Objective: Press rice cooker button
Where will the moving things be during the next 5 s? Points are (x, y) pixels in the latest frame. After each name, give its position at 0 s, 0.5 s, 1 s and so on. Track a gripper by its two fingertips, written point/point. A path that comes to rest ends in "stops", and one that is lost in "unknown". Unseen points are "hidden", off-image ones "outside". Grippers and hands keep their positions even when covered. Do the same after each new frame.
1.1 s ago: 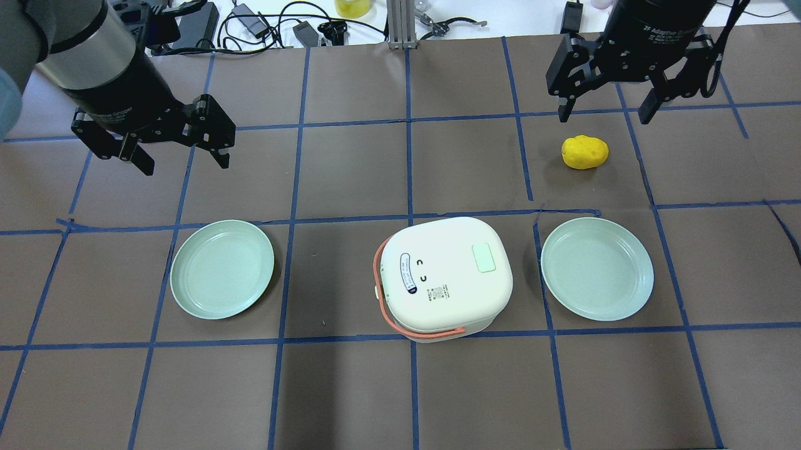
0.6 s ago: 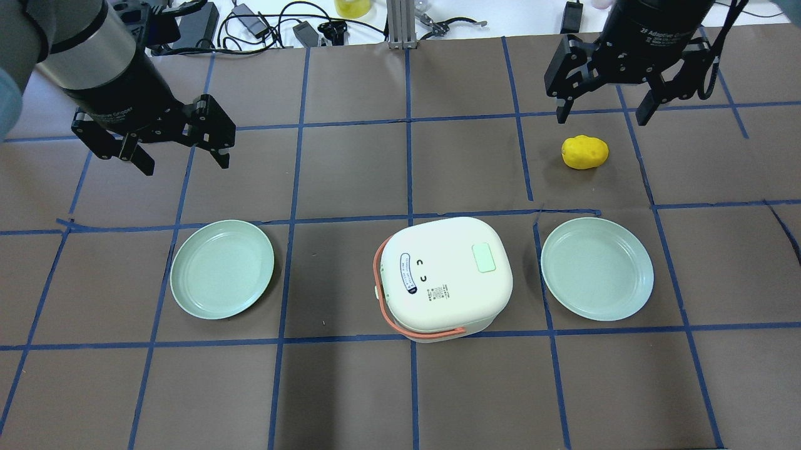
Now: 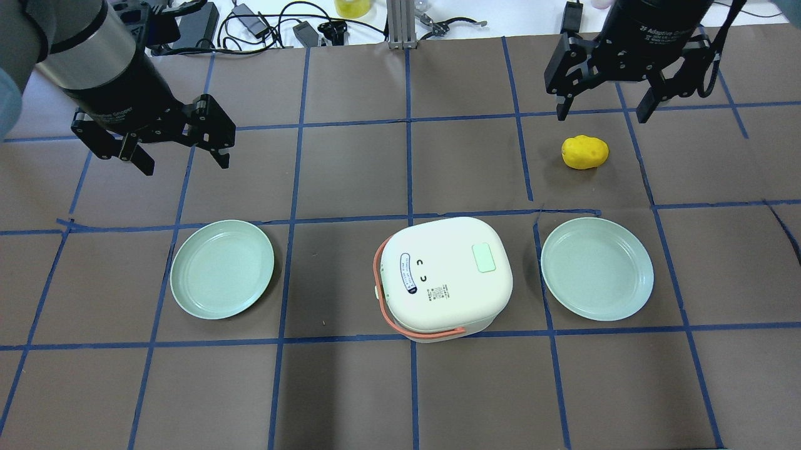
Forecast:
robot's right gripper: (563, 115)/(637, 117) (566, 122)/(640, 124) (563, 123)/(635, 125) (561, 143)/(594, 145) (533, 185)/(551, 186) (507, 219)/(525, 219) (505, 249)/(505, 249) (492, 262)/(492, 262) (486, 269)/(486, 269) (485, 272)/(485, 272) (484, 245)/(484, 245)

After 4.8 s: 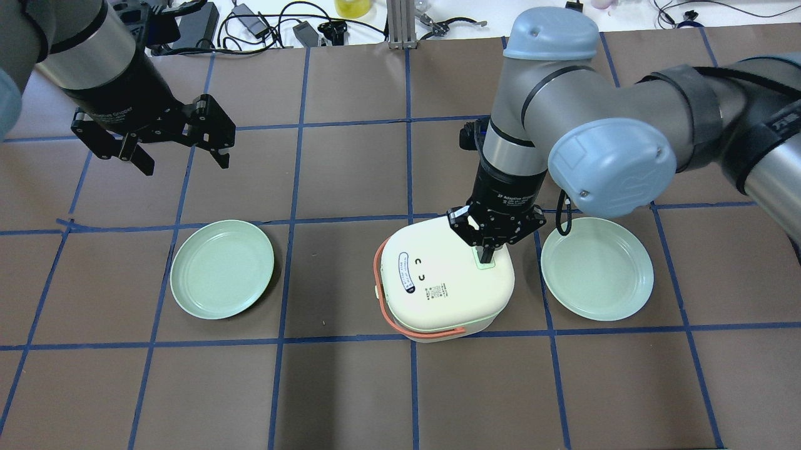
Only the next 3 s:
white rice cooker lid: (446, 273) (434, 260) (390, 259) stops
robot's right gripper: (485, 260)/(485, 260) (481, 213)/(481, 213) (484, 157)/(505, 158) (529, 124)/(595, 124) (570, 120)/(641, 124) (582, 123)/(652, 129) (582, 123)/(653, 129)

